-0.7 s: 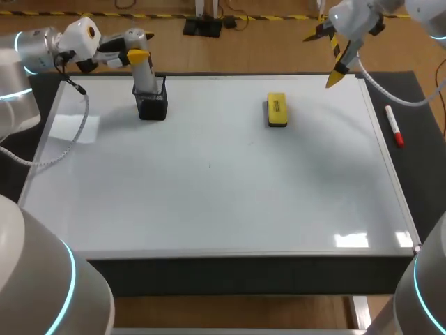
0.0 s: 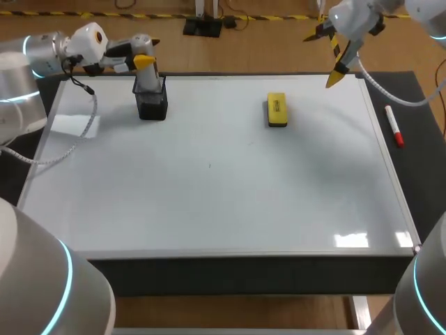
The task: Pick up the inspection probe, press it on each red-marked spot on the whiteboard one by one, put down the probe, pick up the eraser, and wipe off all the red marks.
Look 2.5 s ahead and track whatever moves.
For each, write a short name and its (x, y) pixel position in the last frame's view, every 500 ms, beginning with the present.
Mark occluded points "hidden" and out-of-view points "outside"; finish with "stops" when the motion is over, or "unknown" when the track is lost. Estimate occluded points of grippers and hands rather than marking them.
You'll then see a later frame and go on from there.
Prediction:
silver cylindrical probe: (147, 70) (148, 75) (148, 79) stops
robot's left gripper: (152, 48) (154, 54) (154, 58) (155, 62) (153, 61) (143, 58)

